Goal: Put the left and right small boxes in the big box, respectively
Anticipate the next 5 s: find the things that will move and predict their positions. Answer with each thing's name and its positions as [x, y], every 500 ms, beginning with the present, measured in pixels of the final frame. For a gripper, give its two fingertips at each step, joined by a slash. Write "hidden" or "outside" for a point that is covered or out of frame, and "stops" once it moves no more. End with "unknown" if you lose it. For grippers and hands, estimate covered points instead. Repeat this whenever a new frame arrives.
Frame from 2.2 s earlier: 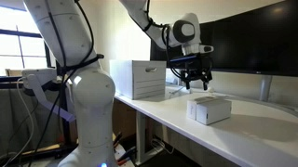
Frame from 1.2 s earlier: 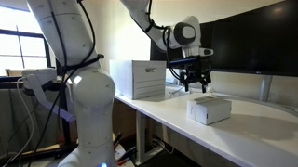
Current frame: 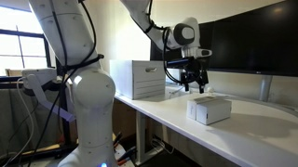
gripper: [201, 93]/[188, 91] [201, 93]/[188, 91] [201, 93]/[188, 91] [193, 85]/[182, 85] [200, 84]/[188, 84] [199, 84]/[188, 84] [199, 84]/[188, 84] [197, 84]/[186, 84] [202, 87]/[191, 86] [210, 95]/[197, 93] [209, 102]/[195, 100]

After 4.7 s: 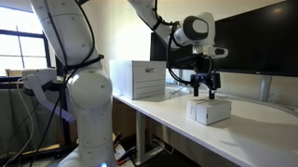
gripper: [211, 99]/[197, 97] [208, 102]/[194, 100] [208, 102]/[193, 99] [200, 96]/[186, 94] [199, 95]/[185, 93] [200, 96]/[187, 93] [201, 97]/[188, 94] [205, 98]/[192, 95] [209, 99]/[195, 95] [214, 100]/[200, 97] [212, 102]/[199, 98]

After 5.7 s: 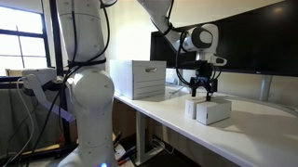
small white box with printed label: [202, 107] [202, 107] [200, 106] [197, 105] [196, 104] [196, 104] [195, 104] [195, 104] [196, 100] [193, 93] [193, 86]
gripper: [208, 101]/[194, 97] [207, 103]/[194, 100] [205, 103]/[192, 100] [201, 100]/[188, 97] [200, 99]/[188, 97] [200, 102]/[188, 99] [198, 105]/[190, 103] [197, 105]/[190, 103] [198, 101]/[190, 99] [196, 94]/[188, 93] [192, 87]/[185, 87]

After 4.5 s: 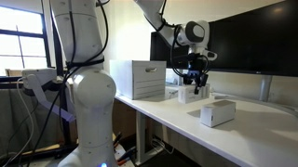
small white box with printed label: [194, 93] [193, 86] [192, 79] [192, 78] [194, 78] [192, 73] [185, 65] [177, 59] [175, 57] [171, 57] [167, 53]
gripper: [196, 95]/[189, 93] [192, 88]/[185, 87] [194, 80]/[186, 79] [195, 79]/[187, 79] [196, 79]/[188, 78] [196, 74]/[187, 74] [186, 65]/[178, 66] [179, 60]/[172, 61] [178, 58]/[171, 58] [175, 58]/[169, 58] [169, 53]/[163, 54]

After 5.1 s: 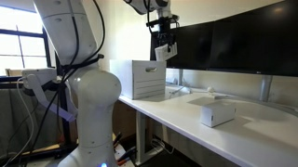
small white box with printed label: [166, 52] [161, 47] [157, 45] [152, 44] [147, 45] [147, 50] [147, 55] [148, 60] [148, 62] stops
gripper: [169, 53]/[163, 53] [164, 47]/[158, 48] [160, 45]/[154, 46] [156, 43]/[149, 45] [150, 45]/[144, 47] [149, 48]/[143, 49] [150, 54]/[144, 55] [151, 59]/[145, 60] [154, 57]/[144, 58] [158, 50]/[147, 52] [169, 46]/[157, 49]

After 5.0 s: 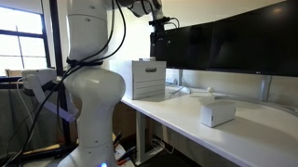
gripper: [169, 46]/[157, 49] [184, 46]/[171, 49] [198, 49]/[183, 52] [206, 56]/[190, 59] [212, 61]/[195, 64] [223, 65]/[205, 66] [229, 76]/[209, 76] [225, 89]/[206, 86] [228, 94]/[207, 91] [227, 93]/[206, 91] [226, 93]/[206, 91]

